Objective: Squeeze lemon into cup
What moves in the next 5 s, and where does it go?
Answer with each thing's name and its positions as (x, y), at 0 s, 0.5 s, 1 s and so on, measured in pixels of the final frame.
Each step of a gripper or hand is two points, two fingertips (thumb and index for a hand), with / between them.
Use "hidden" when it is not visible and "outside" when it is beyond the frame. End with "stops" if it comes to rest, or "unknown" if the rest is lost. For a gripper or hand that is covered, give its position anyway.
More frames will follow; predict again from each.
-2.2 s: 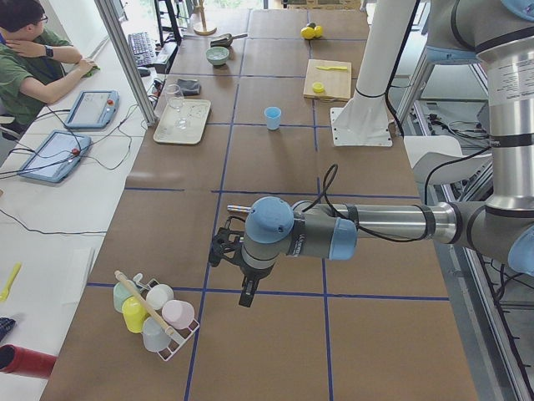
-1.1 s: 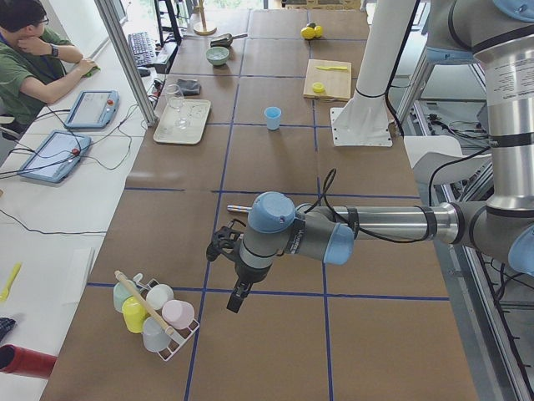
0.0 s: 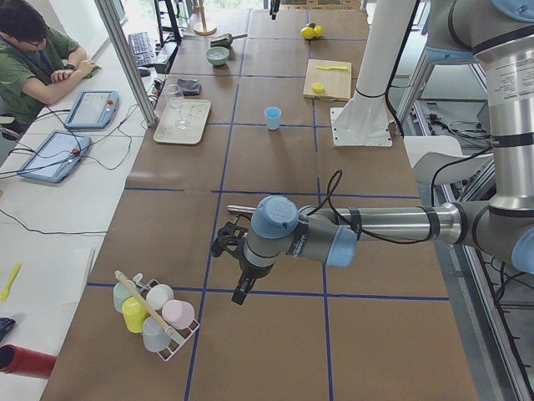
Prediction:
hand (with wristwatch) on the left: (57, 72)/(53, 79) (56, 72)/(52, 79) (62, 70)/(60, 76) (72, 65)/(75, 70) (75, 67)/(79, 73) (71, 73)/(73, 83) (71, 72)/(73, 82) (76, 69)/(79, 77) (81, 65)/(84, 72) stops
hand on the right: (90, 61)/(98, 65) (90, 62)/(99, 66) (87, 60)/(95, 65) (82, 57)/(87, 64) (77, 57)/(83, 64) (74, 58)/(81, 64) (75, 58)/(82, 64) (78, 60)/(84, 67) stops
robot's right gripper: (278, 33)/(276, 28) (293, 55)/(291, 49) (307, 75)/(306, 66) (315, 90)/(313, 81) (317, 92)/(315, 82) stops

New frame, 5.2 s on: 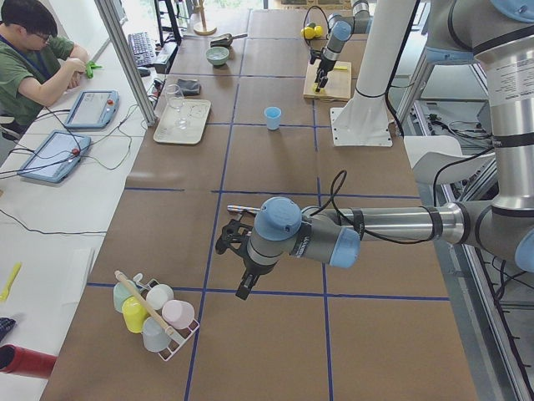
yellow lemon slice: (318, 85) (317, 82) (316, 78) (314, 75) (304, 76) (292, 79) (277, 85) (267, 99) hidden hidden hidden
hand (with wristwatch) on the left: (80, 65)/(83, 74) (77, 68)/(77, 78) (74, 72)/(72, 83) (72, 74)/(68, 87) (71, 75)/(67, 87) (71, 76)/(67, 88) (71, 76)/(66, 89) (70, 76)/(65, 88) (65, 75)/(61, 85) (60, 74)/(56, 82) (60, 74)/(57, 82)
hand on the right: (80, 62)/(85, 69) (79, 61)/(84, 69) (78, 61)/(83, 68) (78, 60)/(83, 68) (78, 60)/(84, 68) (79, 61)/(85, 69) (79, 62)/(85, 70) (80, 62)/(87, 71) (85, 63)/(93, 69) (91, 63)/(100, 68) (94, 64)/(103, 67)
robot's right gripper: (318, 93)/(316, 86) (317, 93)/(316, 86) (318, 89)/(317, 83) (315, 81)/(314, 76) (306, 83)/(307, 78) (292, 86)/(293, 81) (274, 95)/(275, 89) (267, 107)/(268, 102) (270, 111)/(271, 105) (271, 111)/(273, 99) (265, 93)/(264, 82)

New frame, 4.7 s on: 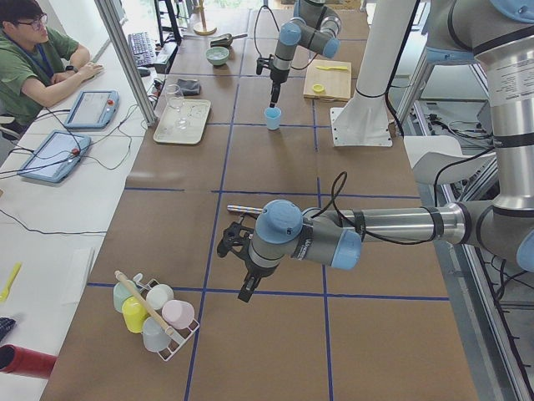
steel muddler with black tip: (254, 211) hidden hidden hidden hidden (254, 211) (254, 211) (254, 211) (254, 211) (251, 201) (247, 186)
hand (with wristwatch) on the left: (58, 74)/(53, 81) (62, 74)/(61, 83) (66, 75)/(68, 85) (68, 75)/(72, 86) stops
robot's left gripper: (245, 294)/(260, 266) (241, 289)/(256, 262) (225, 273)/(243, 248) (198, 244)/(222, 224) (194, 212)/(213, 190) (206, 208)/(219, 187) (225, 210)/(232, 191) (233, 214)/(239, 198) (237, 216)/(242, 202) (237, 213)/(240, 206) (237, 202)/(240, 197)
robot's right gripper: (271, 106)/(272, 95) (257, 76)/(254, 67) (251, 42)/(245, 34) (258, 17)/(254, 10) (265, 10)/(263, 2) stops

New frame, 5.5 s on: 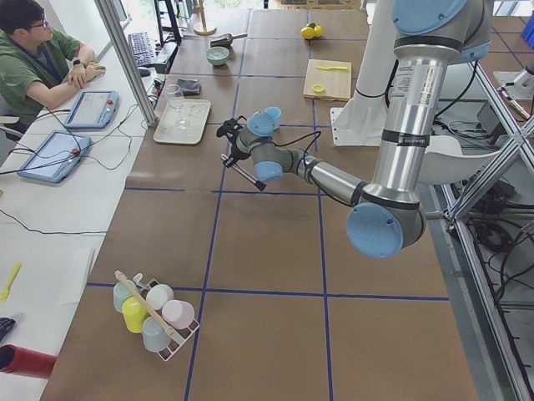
steel muddler with black tip: (244, 172) (248, 140) (252, 109) (256, 92) (259, 96) (263, 101) (259, 102) (248, 99) (242, 108) (248, 148) (255, 188)
robot's left gripper: (228, 166)/(232, 162) (214, 125)/(219, 121) (235, 85)/(241, 82) (249, 80)/(254, 77) (251, 83)/(256, 79) (255, 95)/(259, 91) (257, 84)/(262, 80) (246, 69)/(251, 66) (229, 99)/(234, 96) (238, 161)/(241, 157) (239, 195)/(240, 190)

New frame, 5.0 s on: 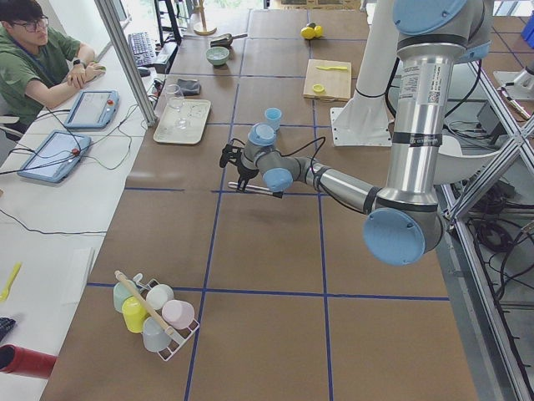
steel muddler with black tip: (255, 190) (252, 201) (249, 210) (249, 212) (249, 213) (249, 214) hidden hidden hidden hidden hidden
hand (with wristwatch) on the left: (70, 76)/(75, 87) (70, 76)/(75, 87) (71, 75)/(76, 86) (73, 73)/(80, 81) (76, 70)/(83, 76) (78, 69)/(86, 74) (78, 69)/(86, 76) stops
robot's left gripper: (238, 196)/(240, 191) (235, 211)/(236, 205) (234, 215)/(235, 209) (233, 218)/(237, 202) (220, 219)/(231, 202) (193, 256)/(212, 235) (225, 289)/(236, 260) (241, 295)/(249, 264) stops

